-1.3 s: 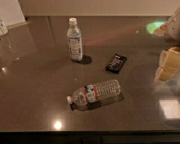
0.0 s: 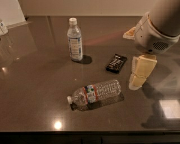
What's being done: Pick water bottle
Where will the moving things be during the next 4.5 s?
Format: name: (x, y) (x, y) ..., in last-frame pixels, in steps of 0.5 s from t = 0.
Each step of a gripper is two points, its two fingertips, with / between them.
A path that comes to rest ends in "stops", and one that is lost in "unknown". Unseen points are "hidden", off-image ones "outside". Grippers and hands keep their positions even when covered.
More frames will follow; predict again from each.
clear water bottle with red-edged label: (95, 93) (95, 93) (95, 93) (95, 93) (95, 93) (95, 92) (95, 92) (95, 88) (99, 74) (103, 59)
robot gripper: (133, 89)/(124, 37) (120, 93)/(108, 43) (111, 96)/(99, 49) (110, 103)/(98, 56) (109, 109)/(96, 62) (108, 110)/(95, 69) (104, 104)/(97, 78) (103, 96)/(98, 81) (106, 82)/(102, 66) (110, 67)/(106, 51)

